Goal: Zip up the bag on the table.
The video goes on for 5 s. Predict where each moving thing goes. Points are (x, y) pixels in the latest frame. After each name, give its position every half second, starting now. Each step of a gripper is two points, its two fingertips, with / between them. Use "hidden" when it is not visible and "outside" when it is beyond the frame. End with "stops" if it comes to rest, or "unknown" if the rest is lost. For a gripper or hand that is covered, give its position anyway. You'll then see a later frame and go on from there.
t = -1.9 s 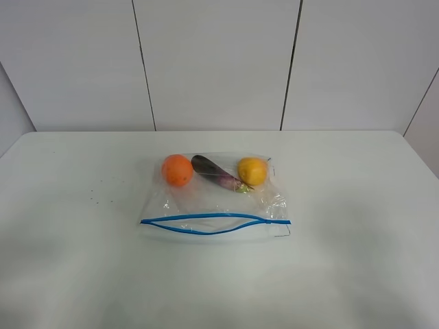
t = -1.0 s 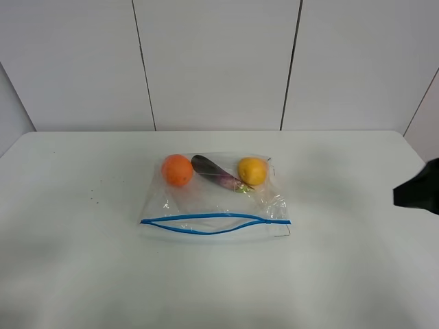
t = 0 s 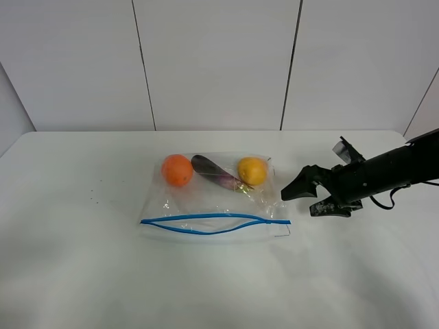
clear zip bag with blue zipper holding produce: (215, 195) (215, 195) (215, 195) (214, 194) (213, 191) (209, 184) (205, 170) (205, 161) stops
right gripper: (283, 199)/(311, 214) (270, 199)/(289, 215) (262, 208)/(272, 217) (264, 210)/(270, 216) (266, 212)/(268, 215) (258, 203)/(260, 207) (246, 182)/(247, 187) (244, 164)/(245, 170) stops

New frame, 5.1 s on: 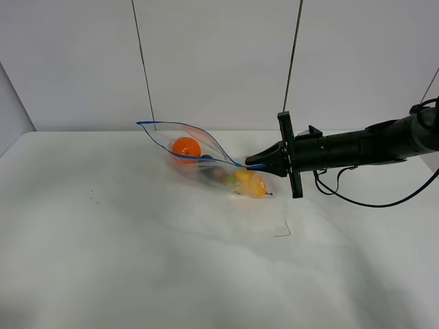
left gripper: outside (96, 121)/(67, 172) (131, 115)/(114, 174) (211, 136)/(195, 189) (247, 133)/(235, 179) (249, 143)/(238, 185) (247, 153)/(240, 178) (245, 159)/(242, 172) (242, 162)/(241, 167) (217, 154)/(216, 160) (171, 141)/(171, 145)

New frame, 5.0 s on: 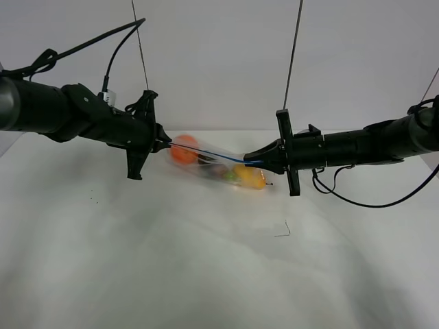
left gripper: (171, 141)/(171, 145) (132, 135)/(131, 141) (123, 136)/(121, 146) (114, 113)/(103, 140) (104, 105)/(76, 115) (75, 141)/(42, 143) (68, 146)/(33, 147) (43, 170)/(4, 169) outside outside outside

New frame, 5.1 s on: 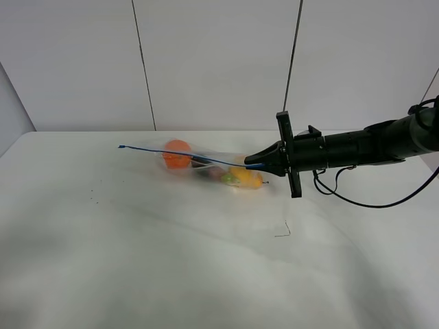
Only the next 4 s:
clear zip bag with blue zipper holding produce: (200, 164) (200, 164) (200, 164) (194, 183) (194, 196) stops
right gripper: (244, 161)/(246, 167) (244, 161)/(246, 167) (245, 163)/(246, 169) (254, 153)/(274, 190) (327, 145)/(372, 150) (348, 141)/(401, 145) (386, 178)/(431, 181) outside outside

